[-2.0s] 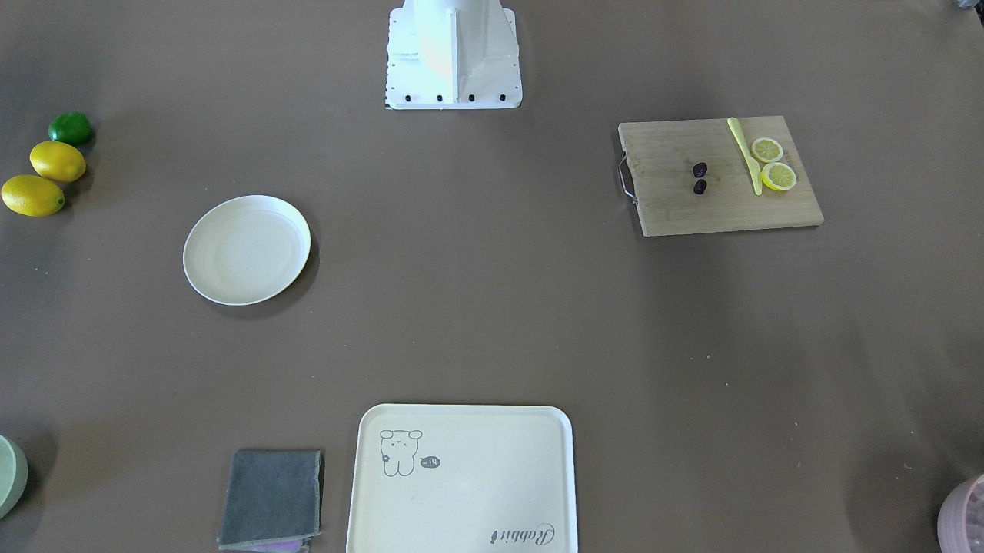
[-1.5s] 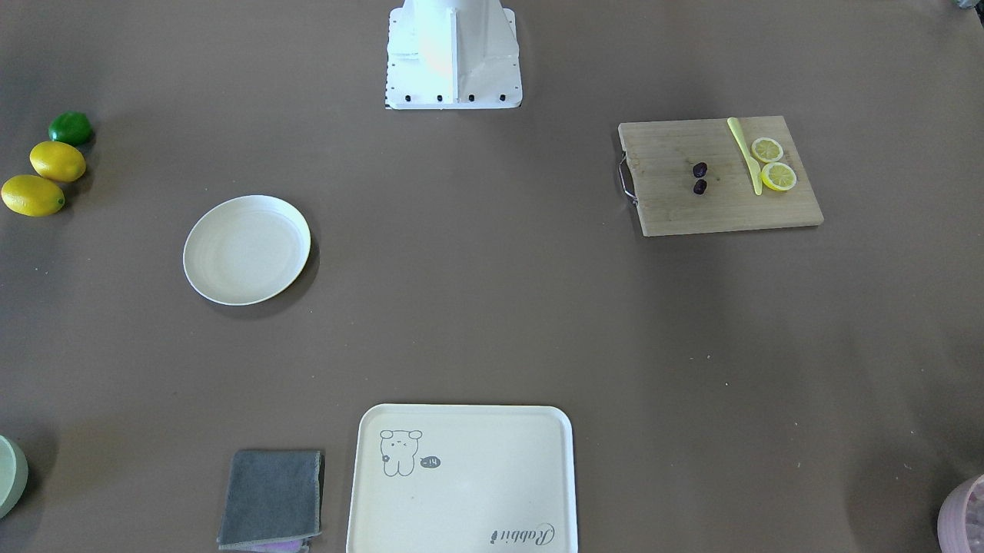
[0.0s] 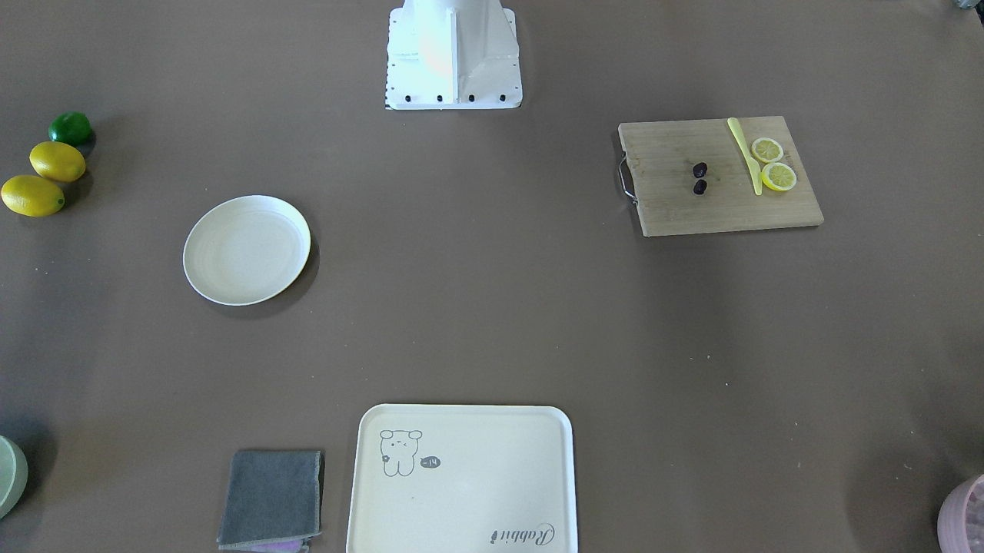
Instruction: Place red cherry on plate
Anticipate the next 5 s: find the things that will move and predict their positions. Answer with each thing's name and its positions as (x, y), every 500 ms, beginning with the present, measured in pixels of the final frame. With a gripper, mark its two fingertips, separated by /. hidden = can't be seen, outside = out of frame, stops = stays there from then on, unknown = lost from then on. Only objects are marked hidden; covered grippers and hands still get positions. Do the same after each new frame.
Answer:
round cream plate: (246, 250) (246, 250) (246, 250) (262, 250) (320, 248) (378, 246) (455, 244) (495, 246) (500, 250) stops
robot's left gripper: outside outside outside/(976, 184) outside/(976, 184) outside/(976, 184) outside/(977, 186) outside/(976, 189) outside/(975, 192) outside/(945, 197) (873, 212)/(825, 195) (775, 200)/(728, 186)
robot's right gripper: outside (101, 256)/(43, 263) (186, 259)/(145, 264) (221, 249)/(196, 252) (231, 236)/(229, 236) (311, 238)/(310, 238) (402, 222)/(400, 222) (448, 234)/(446, 234) (452, 247)/(422, 244) (356, 254)/(298, 249) (165, 253)/(94, 256)

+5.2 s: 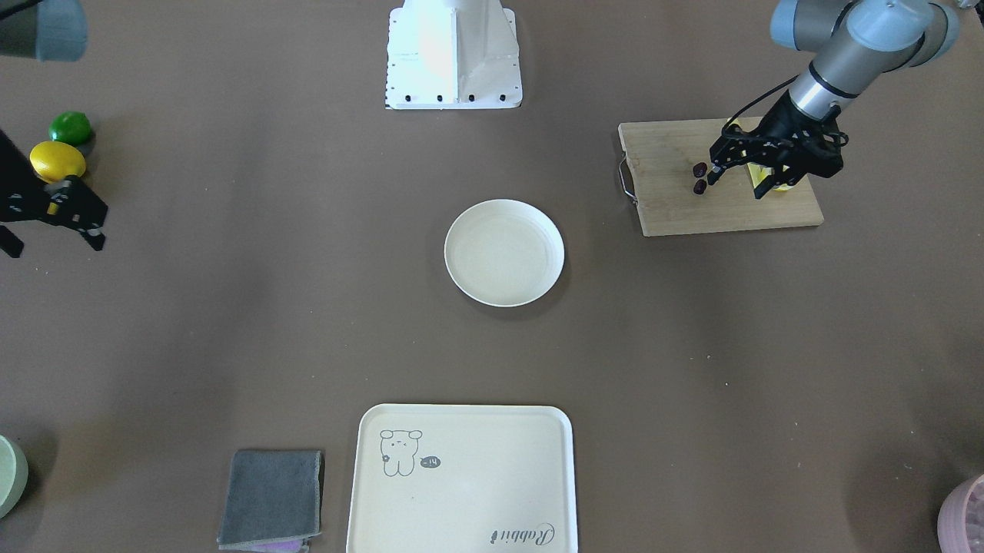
pair of dark red cherries: (701, 178) (701, 178) (701, 178) (701, 178) (646, 198) (591, 218) (548, 234) (535, 243) (523, 252) (514, 258) (514, 258)
robot's left gripper: (756, 196)/(711, 182) (728, 192)/(698, 183) (714, 190)/(694, 184) (707, 189)/(696, 186) (691, 189)/(686, 187) (629, 213)/(624, 211) (540, 244)/(535, 243) (526, 252)/(501, 248) (559, 244)/(505, 235) (678, 226)/(613, 216) (979, 211)/(890, 197)
robot's right gripper: (100, 245)/(25, 252) outside outside outside outside outside outside outside outside outside outside

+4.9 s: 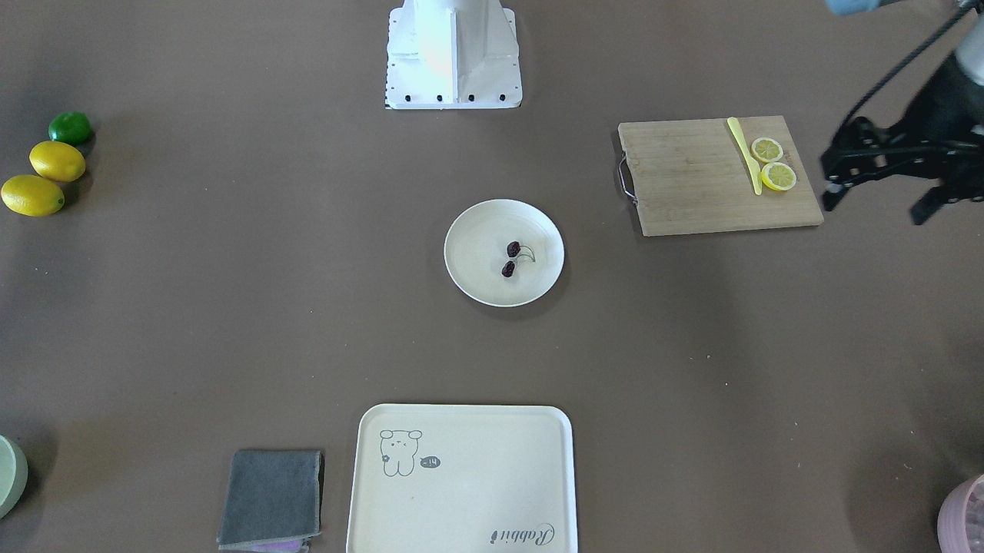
robot's left gripper: (909, 219)/(827, 206) outside outside outside outside outside outside stops

